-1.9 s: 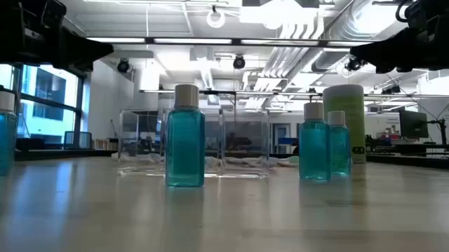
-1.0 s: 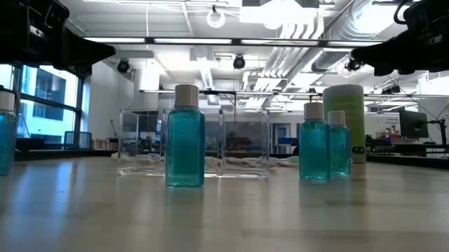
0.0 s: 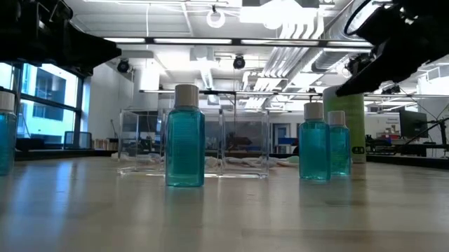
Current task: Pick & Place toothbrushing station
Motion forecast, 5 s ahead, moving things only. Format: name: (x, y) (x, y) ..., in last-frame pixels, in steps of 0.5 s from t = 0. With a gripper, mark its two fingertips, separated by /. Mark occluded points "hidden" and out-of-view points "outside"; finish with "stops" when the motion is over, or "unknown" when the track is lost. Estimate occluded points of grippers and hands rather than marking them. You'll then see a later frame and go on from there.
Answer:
small blue mouthwash bottle: (338, 144) (338, 144) (338, 144) (338, 144) (338, 144) (338, 144) (338, 144) (302, 126) (256, 104) (211, 81) (195, 95)
robot's right gripper: (347, 88)/(336, 96) (348, 96)/(334, 102) (352, 95)/(337, 98) (354, 95)/(338, 98) (349, 112)/(336, 114) (334, 131)/(323, 129) (328, 131)/(322, 129) (313, 95)/(309, 94) (267, 26)/(264, 30) (200, 52)/(199, 54) (187, 80)/(188, 83)

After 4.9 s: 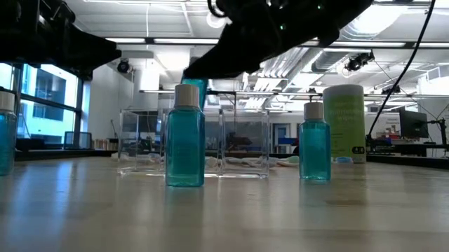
small blue mouthwash bottle: (194, 91) (200, 113) (198, 128) (203, 137) (203, 133) (203, 130) (202, 132) (202, 134) stops
robot's right gripper: (186, 76)/(187, 78) (189, 95)/(190, 98) (186, 111)/(188, 113) (186, 111)/(188, 113) (184, 93)/(186, 95) (188, 97)/(189, 99) (188, 112)/(189, 113) (186, 107)/(188, 108) (193, 78)/(195, 82) (302, 89)/(300, 90) (333, 139)/(337, 137)

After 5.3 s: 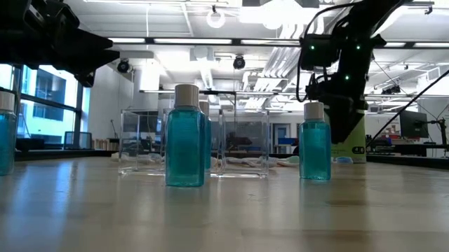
blue and white toothbrush: (338, 160) (338, 160) (338, 160) (338, 160) (334, 159) (324, 139) (298, 89) (272, 39) (243, 10) (239, 2) (231, 2)
robot's left gripper: (117, 63)/(111, 53) (116, 63)/(110, 52) (116, 63)/(110, 52) (115, 62)/(108, 50) (115, 62)/(108, 51) (115, 62)/(108, 50) (108, 18)/(97, 1) outside outside (208, 12)/outside (215, 15)/outside
robot's right gripper: (334, 143)/(341, 142) (341, 145)/(345, 142) (341, 161)/(343, 157) (339, 174)/(342, 171) (345, 172)/(345, 172) (337, 153)/(337, 153) (311, 98)/(311, 97) (286, 46)/(285, 46) (252, 28)/(251, 27) (250, 11)/(250, 10) (238, 30)/(238, 30)

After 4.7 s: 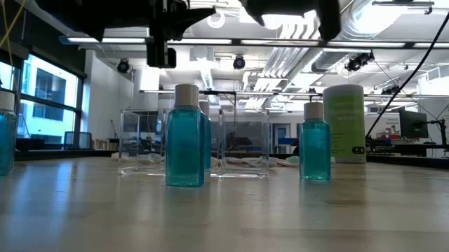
blue and white toothbrush: (237, 0) (227, 4) (217, 7) (206, 11) (195, 16) (196, 25) (195, 31) (185, 27) (201, 33) (201, 35) (203, 38)
robot's left gripper: (212, 11)/outside (215, 15)/outside (218, 23)/(218, 2) (219, 23)/(219, 12) (218, 25)/(218, 22) (219, 24)/(219, 21) (210, 21)/(210, 19) (200, 10)/(201, 9) (210, 20)/(211, 19) (211, 22)/(211, 22) (211, 24)/(212, 23)
robot's right gripper: (247, 10)/(247, 10) (234, 24)/(234, 23) (232, 24)/(232, 24) (232, 27)/(232, 26) (229, 35)/(228, 32) (241, 6)/outside outside outside outside/(219, 2) outside/(211, 7) (205, 5)/(205, 6)

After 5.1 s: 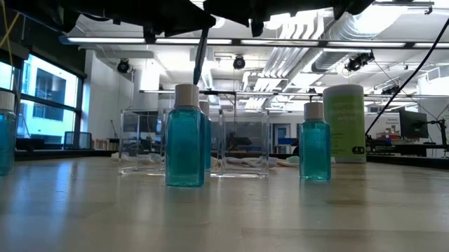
blue and white toothbrush: (203, 39) (210, 27) (251, 43) (244, 48) (236, 73) (237, 94) (235, 110) (231, 118) (229, 126) stops
robot's left gripper: (211, 24)/(213, 22) (210, 11)/(215, 7) (186, 11)/(194, 7) (177, 11)/(187, 9) (177, 11)/(187, 8) (177, 11)/(186, 5) (176, 10)/(186, 3) (176, 10)/(185, 2) (175, 10)/outside outside (141, 9)/(150, 14)
robot's right gripper: (205, 5)/(205, 6) outside (245, 4)/(246, 4) (243, 3)/(243, 4) (232, 38)/(232, 38) (227, 75)/(228, 76) (225, 77)/(230, 84) (224, 80)/(230, 88) (232, 84)/(237, 87) (251, 63)/(254, 67) (253, 65)/(255, 69)

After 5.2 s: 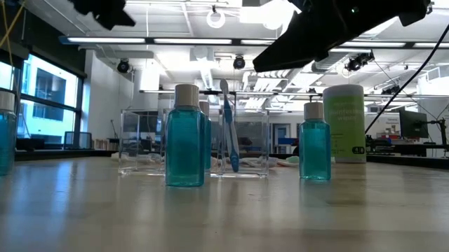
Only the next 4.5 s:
robot's left gripper: (126, 18)/(133, 23) (106, 35)/(112, 34) (87, 2)/outside (82, 0)/outside (84, 8)/outside (79, 14)/outside (54, 20)/outside (52, 32)/outside (47, 39)/(10, 6) (42, 57)/(2, 28)

